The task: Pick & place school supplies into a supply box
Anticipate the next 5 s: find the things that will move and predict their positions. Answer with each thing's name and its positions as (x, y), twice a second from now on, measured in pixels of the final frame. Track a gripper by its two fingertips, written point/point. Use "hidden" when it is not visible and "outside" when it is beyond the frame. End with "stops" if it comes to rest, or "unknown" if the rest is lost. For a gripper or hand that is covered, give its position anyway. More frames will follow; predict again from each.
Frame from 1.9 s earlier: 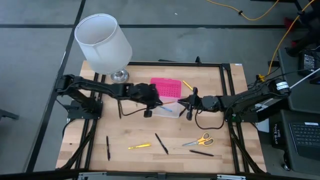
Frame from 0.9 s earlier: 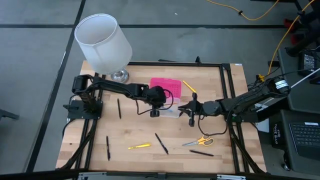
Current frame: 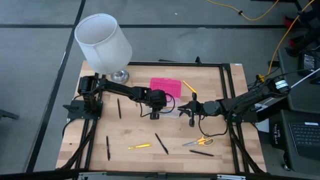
robot's left gripper: (162, 108)/(162, 109) (161, 107)/(160, 110) (162, 105)/(161, 108) (163, 105)/(163, 108) (163, 106)/(162, 109) (162, 109)/(162, 112) (161, 109)/(161, 111) (158, 108)/(158, 109) (160, 108)/(160, 109) (158, 104)/(158, 106) (154, 98)/(154, 99)
robot's right gripper: (178, 109)/(178, 108) (177, 107)/(177, 106) (177, 102)/(177, 101) (176, 100)/(177, 98) stops

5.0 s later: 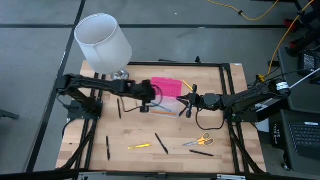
robot's left gripper: (154, 98)/(154, 99) (145, 98)/(145, 99) stops
robot's right gripper: (176, 99)/(177, 98) (176, 99)/(177, 98) (177, 97)/(178, 96) (182, 83)/(183, 82) (188, 78)/(189, 76) (190, 81)/(193, 79) (189, 84)/(191, 81) (188, 87)/(190, 84) stops

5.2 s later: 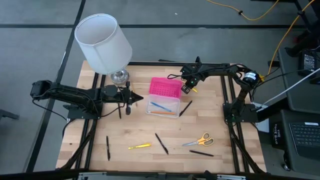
yellow marker: (190, 87) (194, 85) (191, 78) (185, 85) (179, 96) (178, 98) (178, 98) (170, 98) (164, 101) stops
robot's right gripper: (189, 87)/(190, 86) (192, 85)/(193, 84) (190, 76)/(191, 75) (179, 87)/(180, 86) (178, 96)/(178, 95) (177, 99)/(177, 97) (177, 97)/(177, 96) (170, 98)/(170, 97) (162, 101)/(162, 100) (164, 103)/(164, 101) (165, 103)/(166, 102)

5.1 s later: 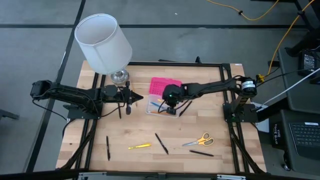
robot's left gripper: (143, 97)/(143, 98) (143, 98)/(143, 98) (143, 98)/(143, 98) (143, 98)/(143, 98) (143, 99)/(143, 99) (141, 97)/(141, 97) (142, 100)/(142, 100) (135, 94)/(135, 94) (131, 93)/(131, 93) stops
robot's right gripper: (166, 103)/(166, 102) (165, 101)/(165, 100) (165, 101)/(166, 100) (165, 103)/(166, 100) (164, 103)/(164, 101) (163, 102)/(163, 102) (172, 93)/(172, 93) stops

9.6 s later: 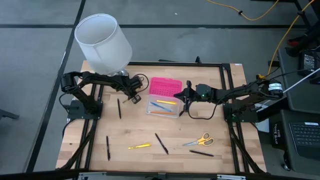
tan wooden pencil: (134, 96) (134, 96) (133, 95) (133, 93) (137, 92) (143, 93) (148, 96) (149, 99) (151, 101) (156, 102) (162, 103)
robot's left gripper: (133, 94)/(134, 95) (134, 95)/(134, 96) (134, 94)/(134, 94) (136, 92)/(136, 92) (140, 91)/(140, 91) (145, 91)/(145, 92) (152, 94)/(152, 94) (152, 97)/(152, 97) (155, 100)/(155, 101) (162, 99)/(162, 100) (163, 105)/(163, 106)
robot's right gripper: (173, 96)/(174, 95) (173, 96)/(174, 95) (173, 96)/(174, 95) (173, 96)/(174, 95) (173, 96)/(174, 95) (173, 96)/(174, 95) (173, 98)/(173, 98) (172, 102)/(172, 102) (172, 102)/(173, 101) (175, 111)/(175, 110) (176, 110)/(176, 109)

